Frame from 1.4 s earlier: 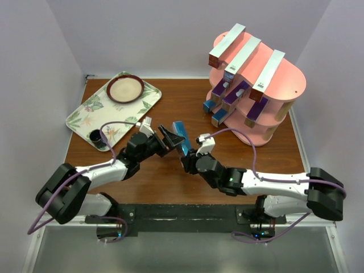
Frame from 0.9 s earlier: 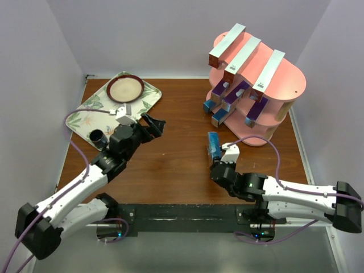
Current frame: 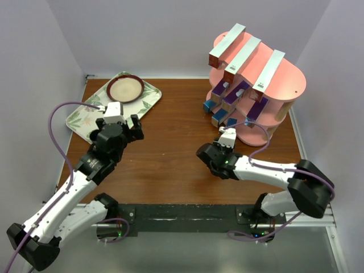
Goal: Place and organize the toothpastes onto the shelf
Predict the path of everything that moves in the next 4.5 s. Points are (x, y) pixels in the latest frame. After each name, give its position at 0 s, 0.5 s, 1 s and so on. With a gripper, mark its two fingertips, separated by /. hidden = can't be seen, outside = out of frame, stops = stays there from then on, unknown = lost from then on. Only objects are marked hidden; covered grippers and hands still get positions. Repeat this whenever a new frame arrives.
blue toothpaste box: (227, 134) (230, 130) (233, 127) stops
robot's left gripper: (117, 125)/(139, 123) (115, 126)/(136, 124) (115, 126)/(136, 123) (116, 126)/(137, 123) (116, 126)/(137, 124) (117, 126)/(138, 124) (111, 128)/(133, 128) (81, 132)/(105, 129) (76, 135)/(100, 130) (76, 135)/(100, 130)
robot's right gripper: (220, 148)/(227, 149) (223, 138)/(229, 140) (226, 131)/(232, 133) (228, 128)/(236, 131) (222, 124)/(238, 130) (204, 134)/(224, 136) (220, 141)/(241, 139) (251, 139)/(274, 141) (273, 140)/(295, 147) (275, 141)/(297, 149)

